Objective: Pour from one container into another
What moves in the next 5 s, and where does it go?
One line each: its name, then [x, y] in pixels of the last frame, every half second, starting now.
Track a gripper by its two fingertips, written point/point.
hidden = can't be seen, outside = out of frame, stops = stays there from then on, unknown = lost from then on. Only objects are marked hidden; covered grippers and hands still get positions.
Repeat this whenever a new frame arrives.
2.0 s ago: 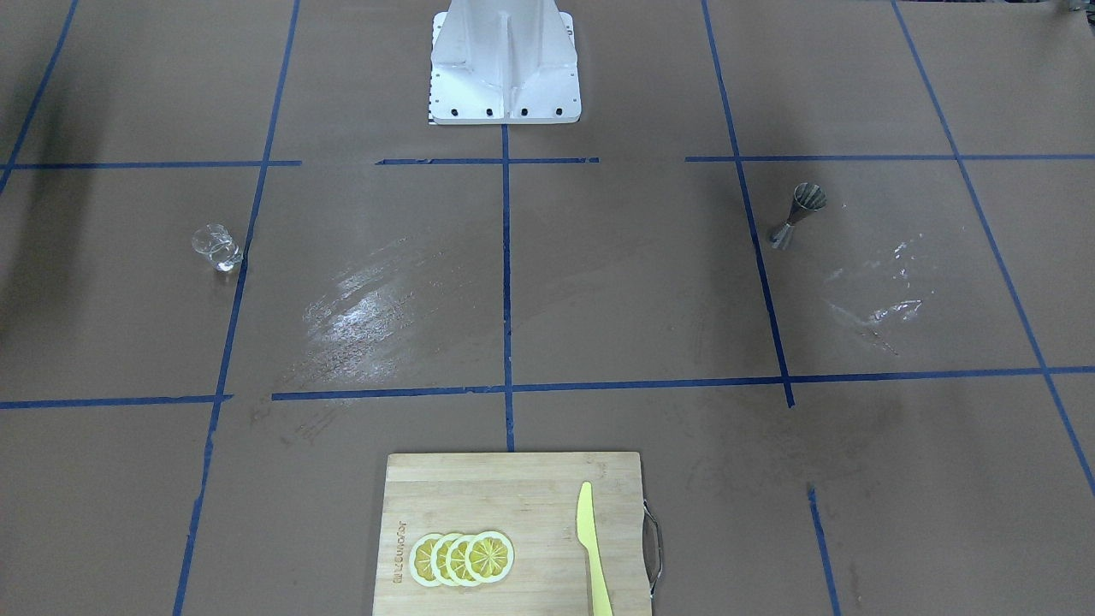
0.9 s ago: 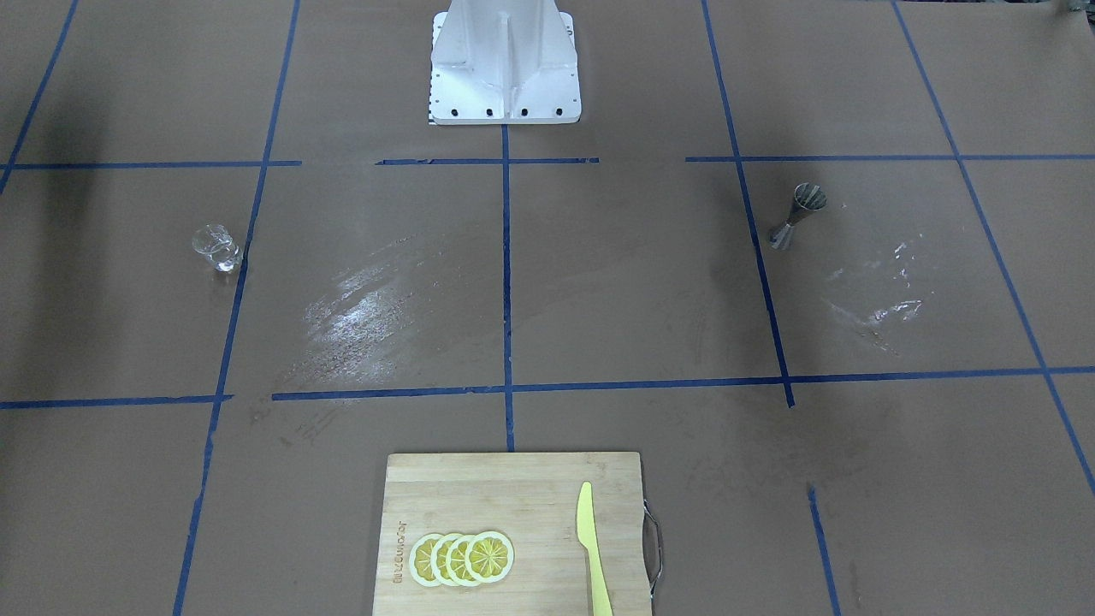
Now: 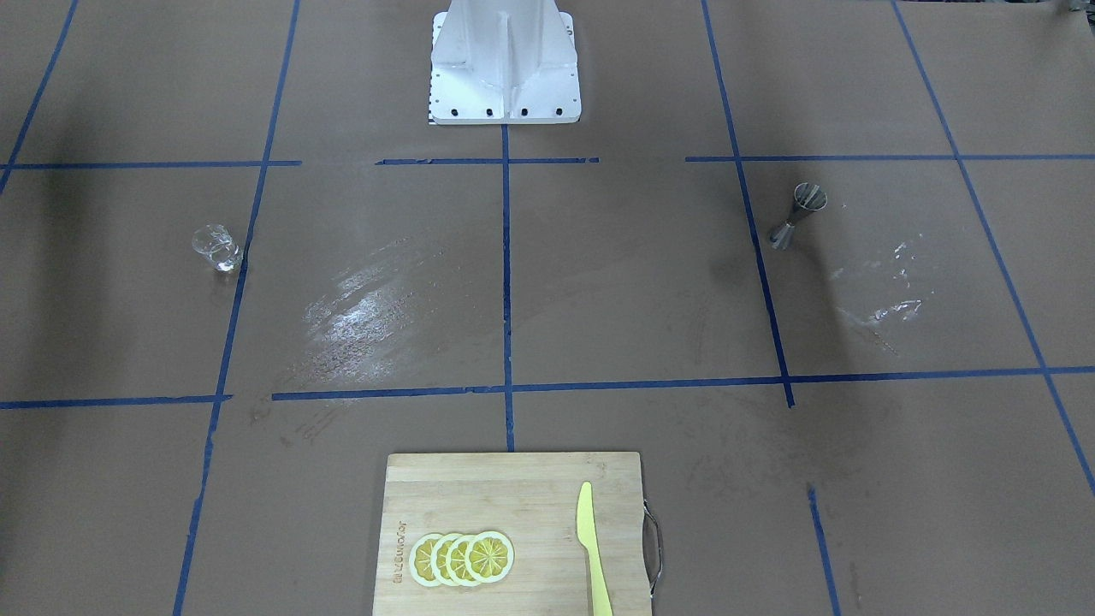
robot's left gripper: outside outside/[1036, 251] [987, 296]/[912, 275] [949, 267]/[878, 252] [874, 235]/[810, 223] [842, 228]/[783, 215] [829, 225]/[773, 213] [823, 228]/[772, 217] [802, 231]/[786, 227] [800, 231]/[788, 229] [793, 220]/[780, 217]

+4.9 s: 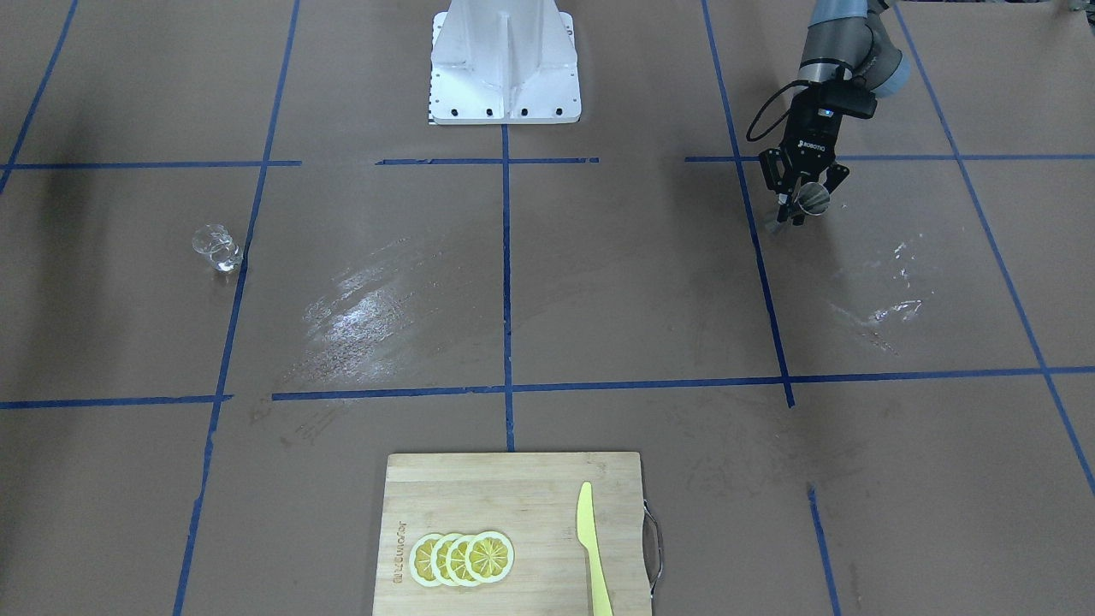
steel double-cone jigger: [796, 212] [743, 187] [685, 170] [617, 173] [562, 177] [509, 181] [471, 186] [473, 190] stops
robot's left gripper: [796, 226]/[784, 223] [762, 206]/[749, 201] [678, 184]/[666, 176] [617, 189]/[607, 180] [520, 208]/[515, 196] [467, 201]/[464, 188] [466, 204]/[463, 191] [469, 209]/[465, 196] stops
robot's right gripper: outside outside outside outside outside outside [77, 224]/[0, 235] [171, 219]/[98, 225] [198, 218]/[127, 220] [222, 230]/[152, 231] [230, 244]/[164, 244]

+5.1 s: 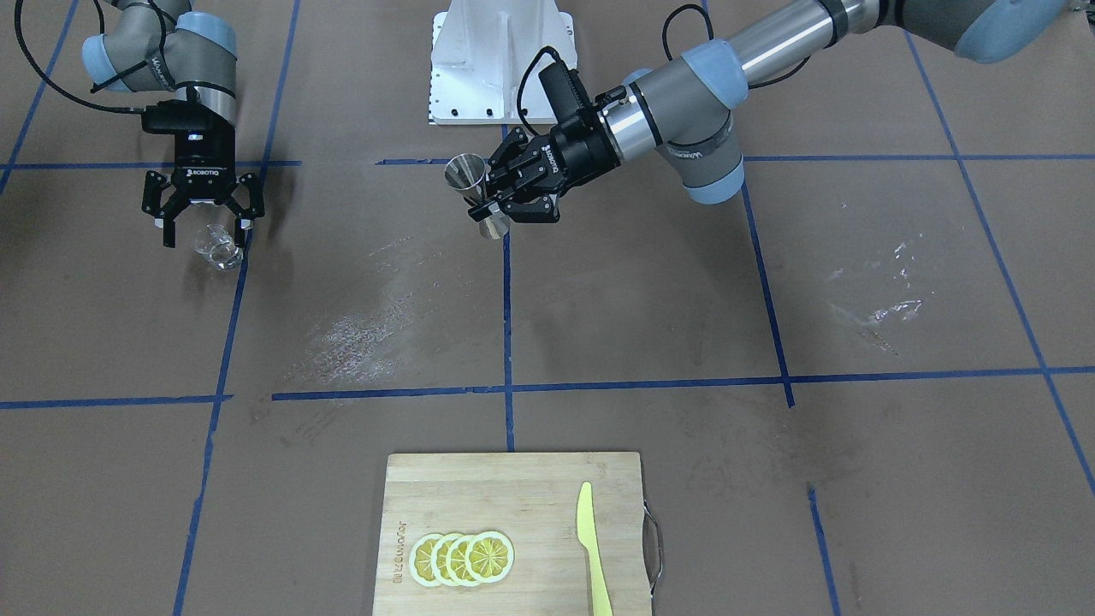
small clear glass cup: [217, 248] [217, 248] [216, 247] [219, 242] [227, 231] [244, 219] [276, 206] [308, 193] [346, 180] [384, 167] [413, 156]
robot's right gripper: [232, 246]/[166, 246] [239, 253]/[175, 253] [240, 262]/[190, 261] [229, 265]/[194, 264] [247, 246]/[211, 248] [255, 254]/[215, 257] [267, 237]/[223, 241] [342, 216]/[298, 220] [411, 199]/[368, 199] [430, 189]/[391, 184] [433, 187]/[399, 178]

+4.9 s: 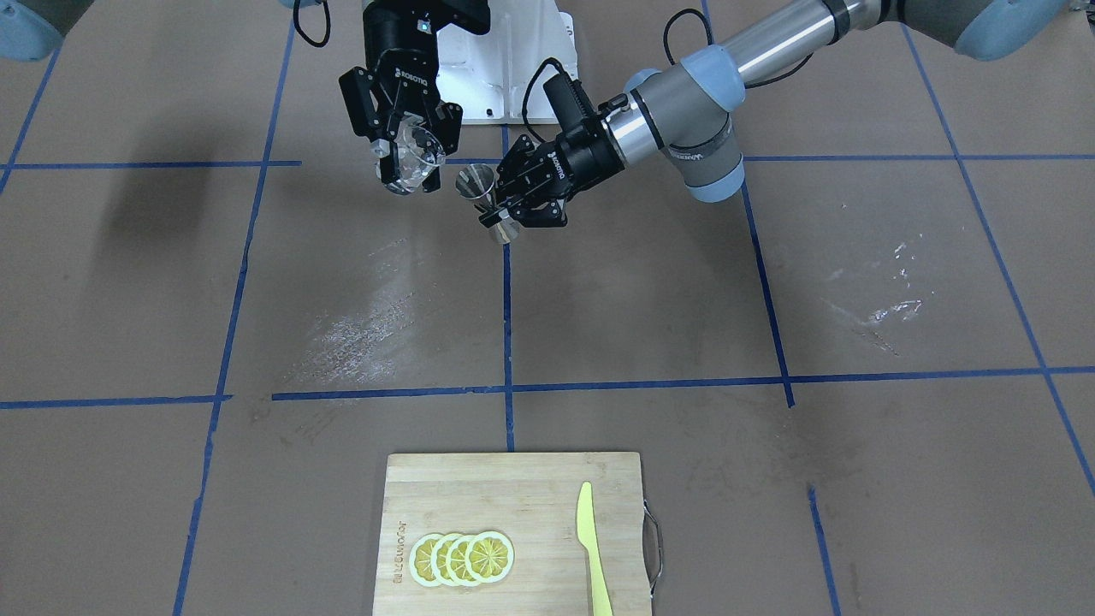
small clear glass cup: [411, 157] [418, 153] [422, 151] [421, 152] [419, 152] [420, 152] [422, 152] [425, 150] [431, 148] [438, 147] [446, 146]
robot's right gripper: [432, 188]/[396, 180] [438, 181]/[407, 171] [441, 179]/[413, 166] [434, 181]/[410, 166] [433, 182]/[412, 166] [435, 181]/[416, 165] [431, 181]/[415, 163] [433, 178]/[419, 159] [436, 176]/[423, 156] [459, 177]/[449, 157] [456, 176]/[448, 155]

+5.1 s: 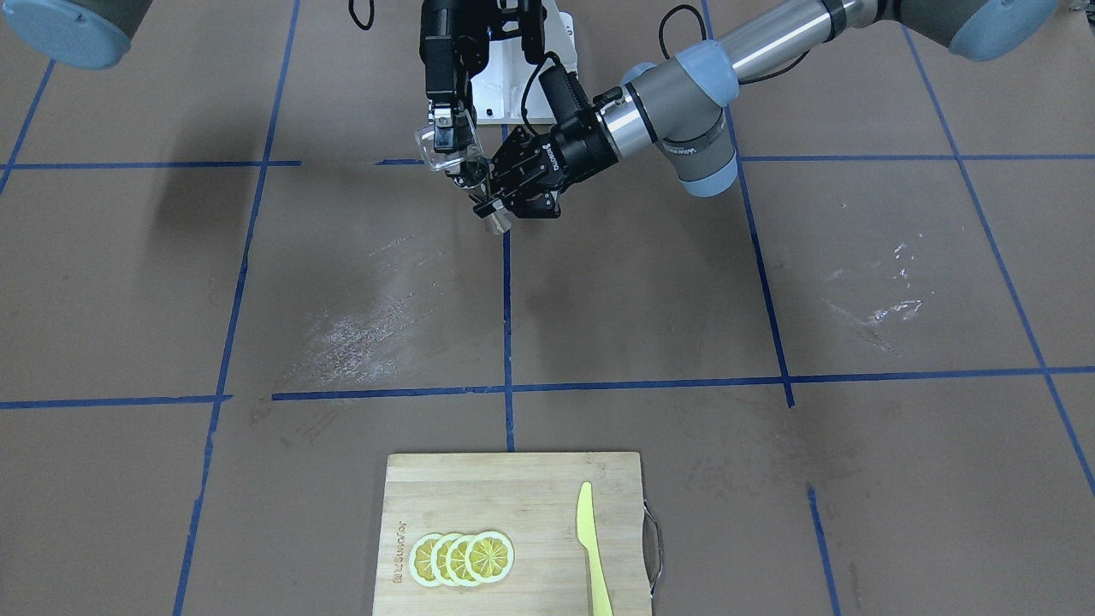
steel double-cone jigger: [482, 192] [482, 192] [483, 192] [484, 192] [498, 186] [555, 180] [655, 182] [754, 183] [845, 180] [861, 184] [851, 187]
small clear glass cup: [448, 145] [441, 126] [429, 121] [418, 118] [398, 127] [375, 143] [354, 157] [337, 170] stops
robot's left gripper: [478, 211]/[474, 199] [477, 211]/[473, 199] [477, 211]/[473, 199] [477, 210]/[473, 198] [485, 208]/[480, 195] [535, 201]/[529, 188] [637, 210]/[629, 197] [754, 205]/[742, 193] [854, 206]/[840, 196] [860, 209]/[846, 201] [847, 205]/[833, 200]
robot's right gripper: [457, 173]/[449, 152] [454, 157]/[441, 134] [459, 142]/[436, 124] [449, 142]/[418, 130] [424, 153]/[387, 146] [391, 176]/[349, 177] [366, 191]/[322, 193] stops

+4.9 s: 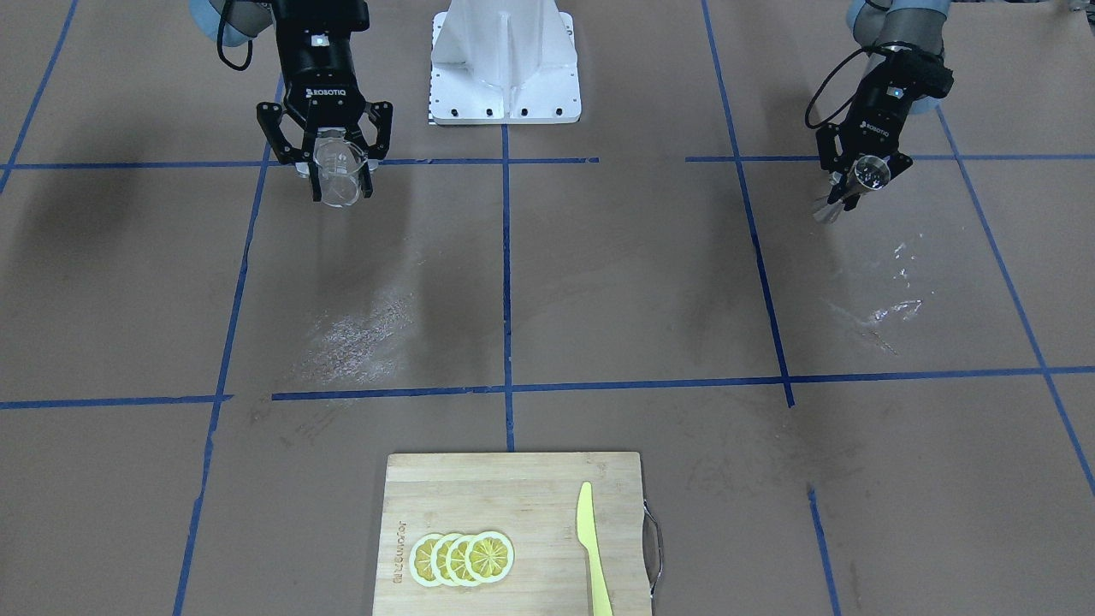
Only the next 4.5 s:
steel double-cone jigger: [852, 188] [850, 184] [846, 183] [839, 188] [832, 193] [829, 211] [826, 225] [819, 230] [813, 235] [805, 237]
robot's left gripper: [848, 209]/[835, 203] [849, 200]/[835, 197] [847, 202]/[834, 199] [848, 209]/[835, 206] [832, 214]/[819, 211] [832, 230]/[819, 227] [824, 246]/[811, 243] [819, 253]/[806, 250] [813, 255]/[800, 253] [806, 257]/[793, 255]

